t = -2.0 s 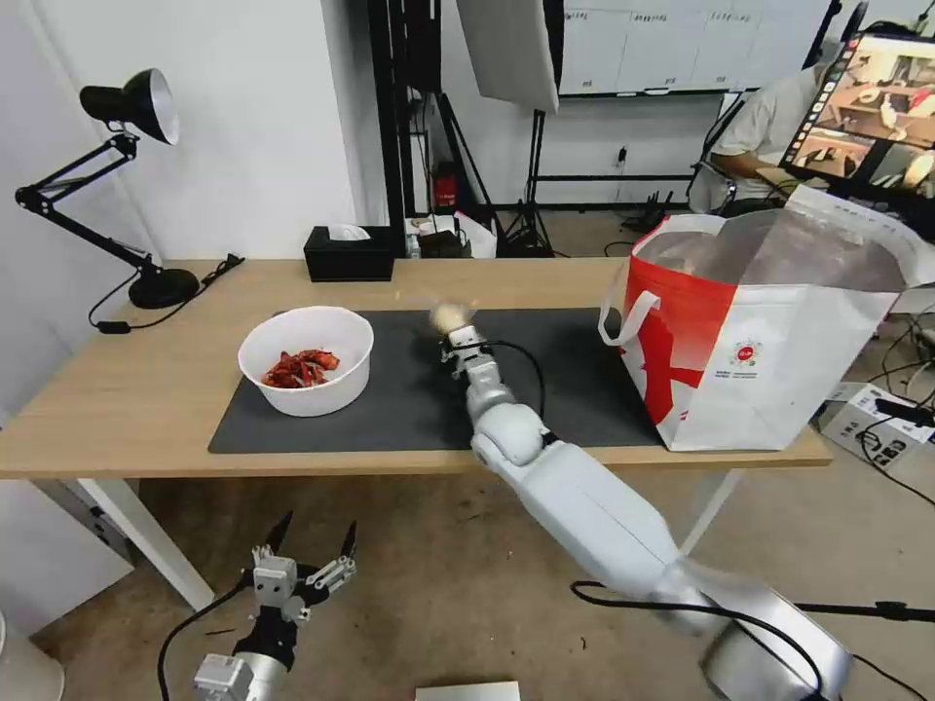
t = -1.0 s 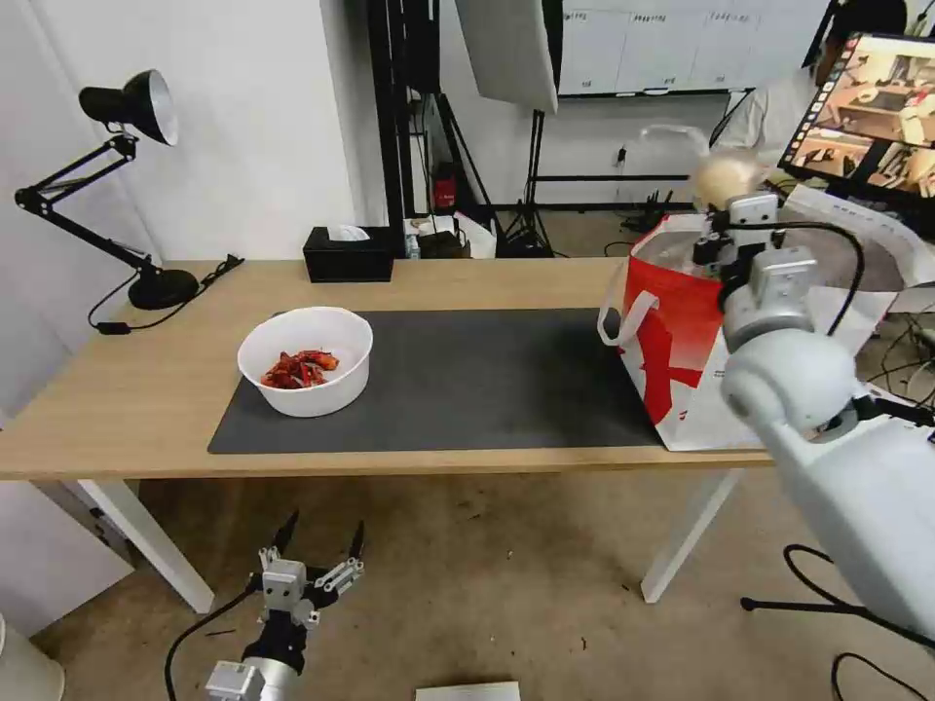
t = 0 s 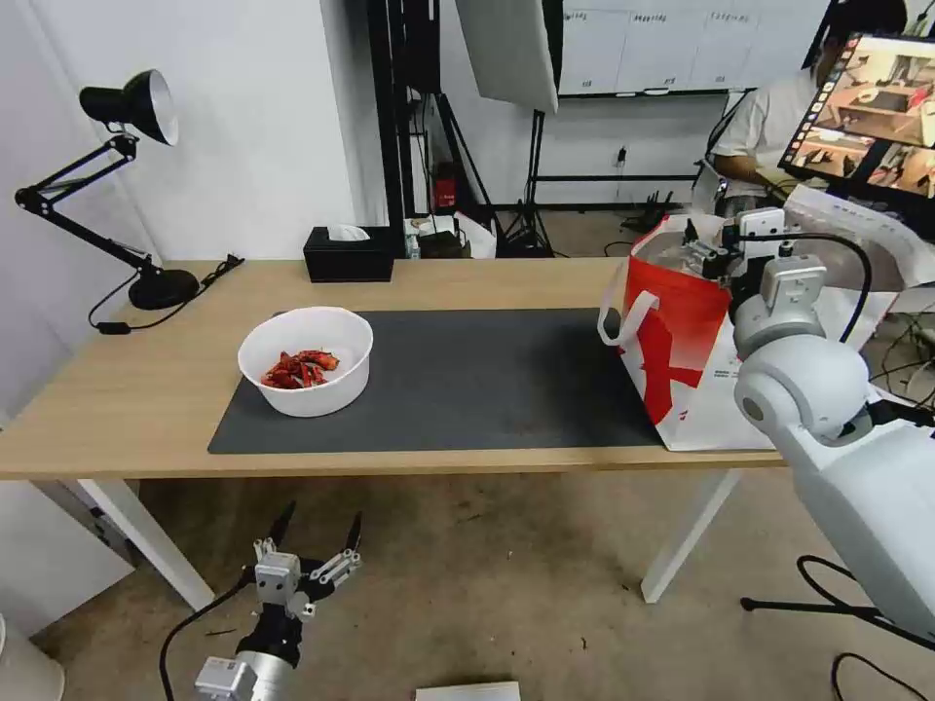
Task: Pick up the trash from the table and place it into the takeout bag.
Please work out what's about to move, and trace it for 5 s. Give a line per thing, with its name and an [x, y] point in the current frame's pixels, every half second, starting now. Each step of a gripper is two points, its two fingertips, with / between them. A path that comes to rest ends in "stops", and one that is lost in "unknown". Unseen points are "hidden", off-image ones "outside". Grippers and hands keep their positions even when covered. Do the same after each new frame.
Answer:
robot's left gripper: [292, 507]/[361, 515] [283, 502]/[353, 509] [278, 498]/[349, 505] [272, 497]/[344, 503] [275, 500]/[347, 506] [275, 502]/[346, 508] [277, 504]/[348, 510] [237, 423]/[311, 429] [200, 337]/[268, 339] [173, 318]/[236, 315] [187, 355]/[239, 337]
robot's right gripper: [767, 210]/[691, 223] [762, 215]/[677, 229] [714, 230]/[637, 235] [671, 323]/[603, 333] [665, 408]/[602, 421] [650, 451]/[589, 460] [644, 462]/[583, 471] stops

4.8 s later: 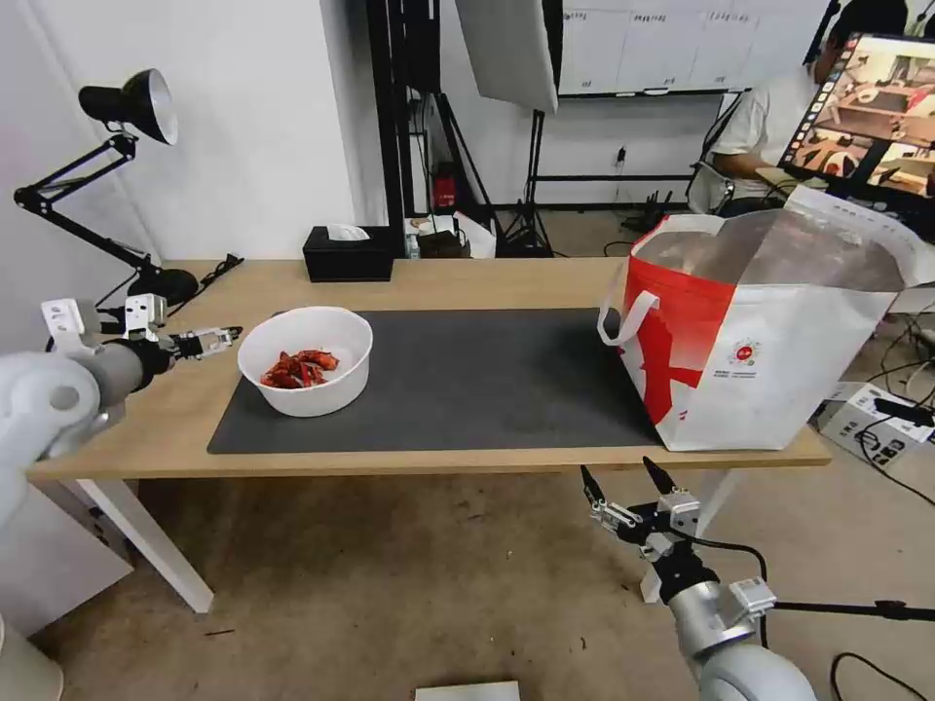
white bowl of crayfish shells: [307, 361] [307, 361] [307, 361] [306, 363] [311, 363] [339, 322] [435, 266] [536, 204] [603, 170] [703, 157] [708, 186]
robot's left gripper: [184, 340]/[241, 329] [214, 362]/[262, 342] [226, 369]/[274, 354] [252, 373]/[276, 364] [260, 366]/[260, 366] [281, 327]/[281, 327] [380, 258]/[380, 257] [477, 182]/[477, 182] [529, 156]/[530, 156] [625, 140]/[625, 140] [631, 168]/[631, 168]

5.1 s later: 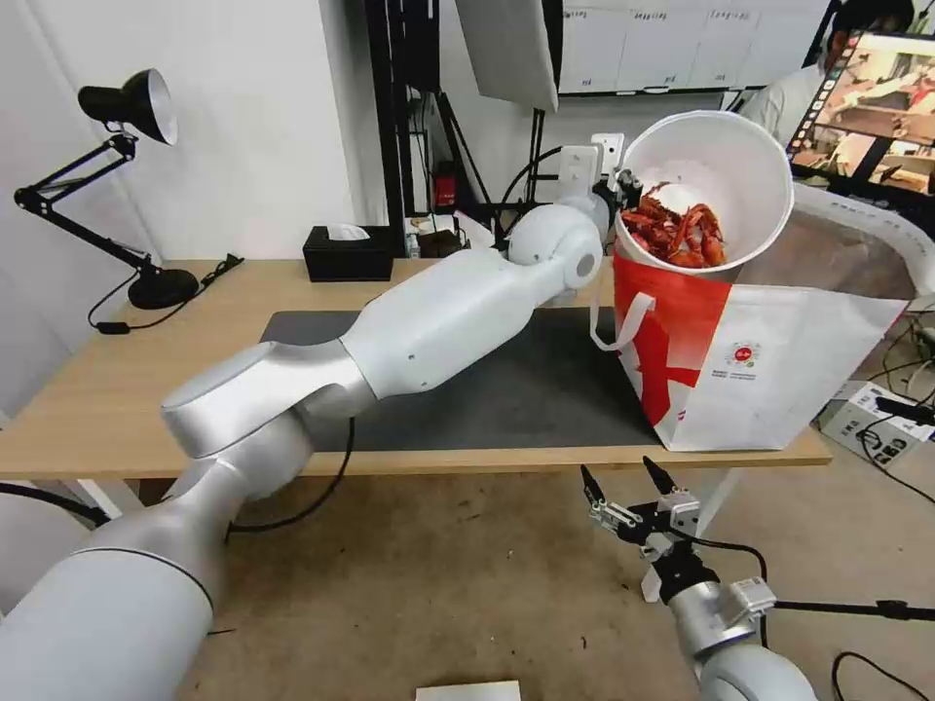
white bowl of crayfish shells: [704, 194] [728, 191] [729, 204] [743, 237] [754, 267] [745, 282] [707, 302] stops
robot's left gripper: [629, 170]/[630, 170] [659, 159]/[660, 159] [663, 173]/[663, 173] [686, 205]/[686, 205] [699, 235]/[700, 235] [693, 240]/[706, 245] [701, 237]/[753, 254] [655, 187]/[723, 205] [599, 203]/[661, 224] [492, 248]/[546, 267] [394, 289]/[445, 301]

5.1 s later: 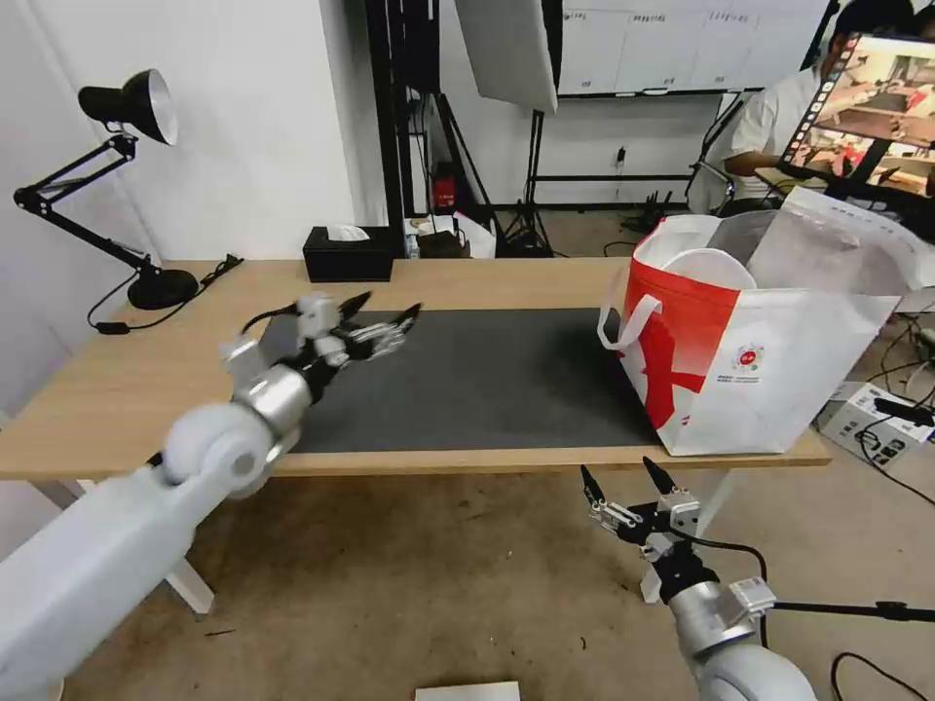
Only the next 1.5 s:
robot's left gripper: [370, 296]/[422, 307] [300, 352]/[356, 360] [256, 428]/[316, 435] [240, 482]/[306, 486]

